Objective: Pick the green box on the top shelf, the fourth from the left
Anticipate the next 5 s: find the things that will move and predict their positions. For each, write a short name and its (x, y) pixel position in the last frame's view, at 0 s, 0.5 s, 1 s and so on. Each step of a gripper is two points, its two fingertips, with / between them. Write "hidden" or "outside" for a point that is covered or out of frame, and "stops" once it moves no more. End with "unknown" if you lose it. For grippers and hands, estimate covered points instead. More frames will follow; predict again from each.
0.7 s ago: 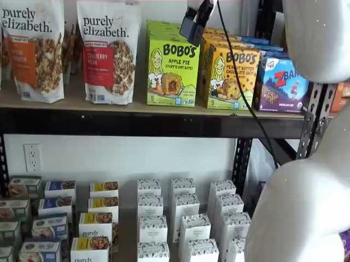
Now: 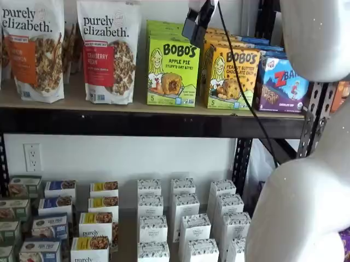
robot gripper: (196, 45)/(186, 37) (194, 46)/(185, 37) (191, 47)/(183, 36) (189, 48)/(182, 35) (190, 53)/(184, 38) (189, 57)/(184, 39) (189, 60)/(185, 40) (188, 60)/(185, 42) (187, 60)/(185, 45) stops

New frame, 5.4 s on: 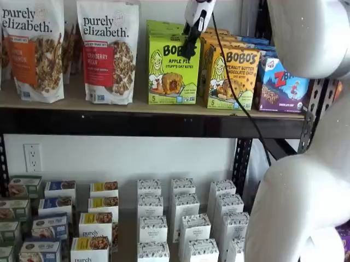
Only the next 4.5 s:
green Bobo's apple pie box: (174, 69) (174, 68) (176, 68) (179, 68) (187, 70) (198, 73) (208, 79) (214, 85) (219, 93) (224, 101)
robot gripper: (186, 57)/(186, 47) (186, 55)/(186, 45) (188, 54)/(188, 44) (192, 53)/(191, 43) (200, 53)/(199, 43) (211, 57)/(210, 47) (221, 62)/(220, 52) (228, 69)/(226, 58) (233, 77)/(232, 66) (238, 84)/(237, 73)

